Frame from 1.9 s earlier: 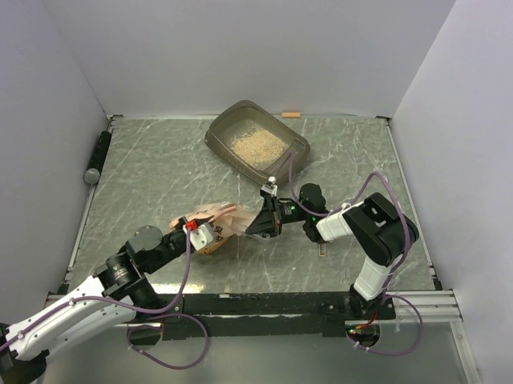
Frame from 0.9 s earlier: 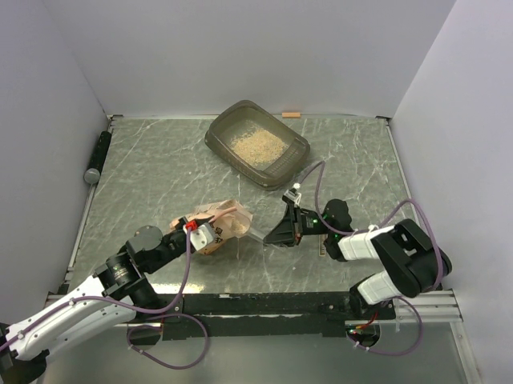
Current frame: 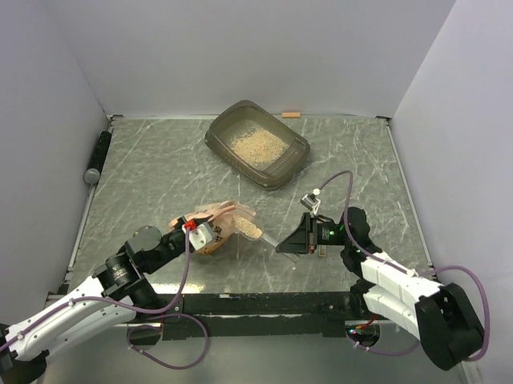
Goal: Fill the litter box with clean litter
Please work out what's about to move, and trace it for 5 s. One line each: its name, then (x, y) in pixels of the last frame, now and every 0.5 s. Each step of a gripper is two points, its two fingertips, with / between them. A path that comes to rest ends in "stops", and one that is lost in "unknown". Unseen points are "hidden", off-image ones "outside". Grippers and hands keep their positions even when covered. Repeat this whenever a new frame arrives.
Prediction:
clear plastic scoop: (264, 238) (268, 222) (267, 174) (276, 155) (281, 144) hidden hidden hidden (331, 184) (329, 187) (328, 188)
robot's right gripper: (276, 247)/(276, 248) (278, 232)/(279, 234) (275, 187)/(276, 190) (273, 151)/(277, 154) (286, 155)/(292, 156) (273, 160)/(279, 157) (280, 165)/(286, 162) (322, 187)/(329, 186) (327, 196)/(333, 198) (321, 199)/(326, 202) (311, 196)/(328, 202)

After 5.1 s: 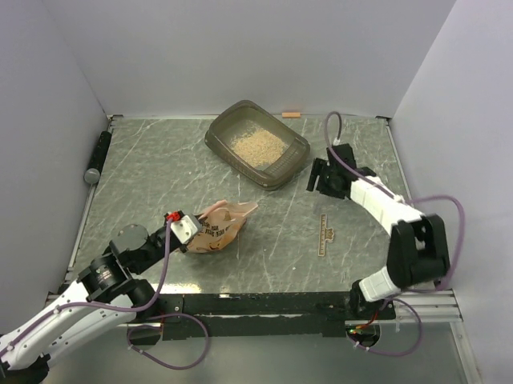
peach cat litter bag: (216, 227) (216, 228) (214, 231) (213, 233) (212, 234) (236, 224) (249, 217) stops
robot's left gripper: (207, 215)/(207, 215) (202, 215)/(202, 215) (197, 213)/(197, 213) (195, 214)/(195, 214) (195, 214)/(195, 214) (214, 204)/(214, 204) (236, 187)/(236, 187) (226, 151)/(238, 176) (193, 178)/(210, 203) (208, 189)/(220, 210) (218, 196)/(222, 206)
robot's right gripper: (309, 189)/(328, 194) (261, 195)/(276, 176) (254, 211)/(253, 185) (244, 236)/(238, 211) (235, 224)/(235, 224) (256, 208)/(256, 208) (279, 206)/(279, 206) (279, 212)/(279, 212) stops

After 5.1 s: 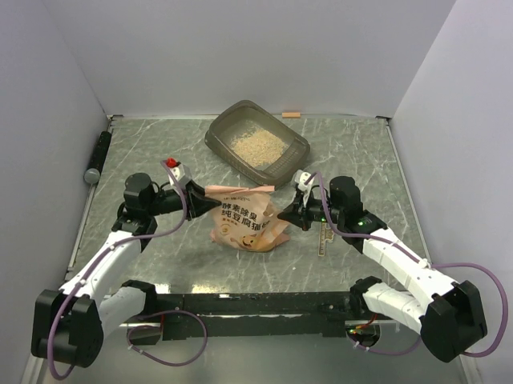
peach cat litter bag: (247, 218) (248, 218) (247, 218) (247, 218) (247, 218) (246, 219) (248, 223) (247, 236) (248, 243) (251, 253) (253, 255)
robot's left gripper: (219, 198)/(221, 202) (219, 201)/(219, 201) (217, 203)/(217, 203) (217, 203)/(217, 203) (216, 203)/(216, 203) (216, 204)/(216, 204) (217, 207)/(217, 207) (218, 225)/(218, 225) (218, 236)/(218, 236) (216, 255)/(216, 255) (216, 257)/(216, 257)
robot's right gripper: (277, 216)/(277, 216) (284, 215)/(294, 200) (284, 218)/(291, 205) (282, 220)/(287, 208) (282, 221)/(285, 214) (281, 222)/(281, 222) (282, 230)/(282, 230) (285, 246)/(285, 246) (288, 257)/(288, 257) (290, 269)/(290, 269) (292, 237)/(299, 236)

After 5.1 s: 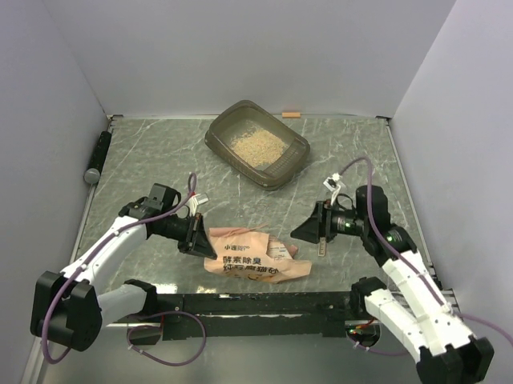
peach cat litter bag: (253, 255) (253, 255) (253, 255) (253, 255) (253, 255) (253, 255) (251, 253) (249, 251) (265, 244) (267, 245) (273, 250)
robot's left gripper: (216, 257)/(216, 257) (215, 255)/(215, 255) (215, 256)/(215, 256) (215, 255)/(215, 255) (215, 255)/(215, 255) (215, 256)/(215, 256) (215, 255)/(215, 255) (217, 226)/(217, 226) (241, 230)/(243, 234) (248, 224)/(250, 234) (259, 229)/(258, 241)
robot's right gripper: (290, 234)/(298, 231) (261, 262)/(267, 249) (263, 273)/(269, 257) (262, 272)/(269, 255) (257, 272)/(264, 254) (258, 275)/(265, 257) (264, 279)/(268, 265) (267, 263)/(267, 263) (274, 247)/(274, 247) (274, 251)/(274, 251) (280, 255)/(280, 255)

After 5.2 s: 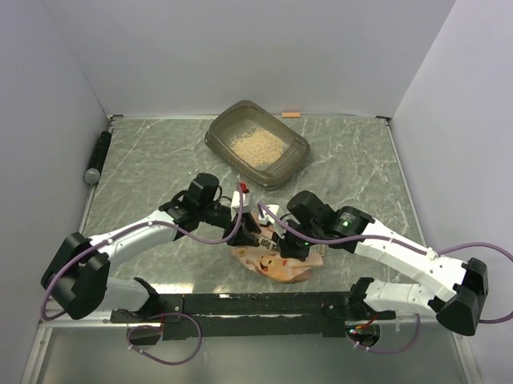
peach cat litter bag: (275, 252) (278, 253) (257, 239) (251, 238) (249, 239) (251, 234) (252, 229) stops
robot's left gripper: (261, 233)/(259, 245) (265, 244)/(265, 244) (246, 234)/(246, 234) (235, 235)/(235, 235) (235, 236)/(235, 236) (235, 236)/(235, 236) (233, 235)/(233, 235) (228, 214)/(228, 214) (227, 220)/(227, 220) stops
robot's right gripper: (281, 255)/(281, 255) (284, 256)/(284, 256) (272, 234)/(272, 234) (261, 234)/(263, 228) (276, 232)/(281, 213) (274, 230)/(278, 211) (277, 230)/(277, 230) (278, 216)/(278, 216) (276, 224)/(276, 224) (297, 200)/(313, 191) (324, 217)/(335, 220)

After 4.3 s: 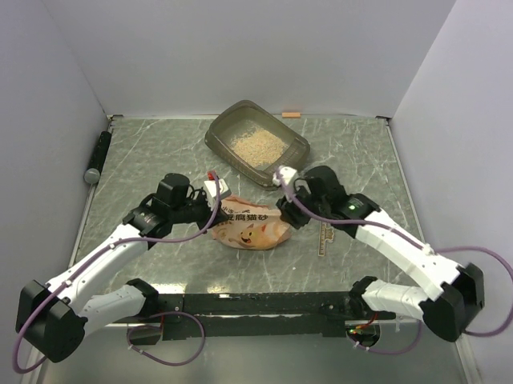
long gold bag clip: (324, 234) (324, 234) (324, 234) (324, 234) (322, 234) (320, 230) (324, 215) (304, 198) (275, 191) (263, 196) (260, 200)
robot's left gripper: (228, 218)/(228, 218) (229, 219)/(229, 219) (229, 219)/(229, 219) (229, 220)/(229, 220) (230, 220)/(230, 220) (230, 219)/(230, 219) (231, 208)/(234, 214) (248, 179)/(250, 183) (253, 177)/(254, 181) (253, 175)/(253, 178) (253, 179)/(253, 179)
robot's right gripper: (281, 218)/(287, 208) (319, 203)/(333, 204) (327, 225)/(339, 230) (327, 227)/(336, 232) (327, 230)/(333, 233) (324, 227)/(324, 227) (332, 217)/(332, 217) (309, 183)/(309, 183) (280, 189)/(280, 189) (269, 192)/(269, 192) (266, 196)/(273, 189)

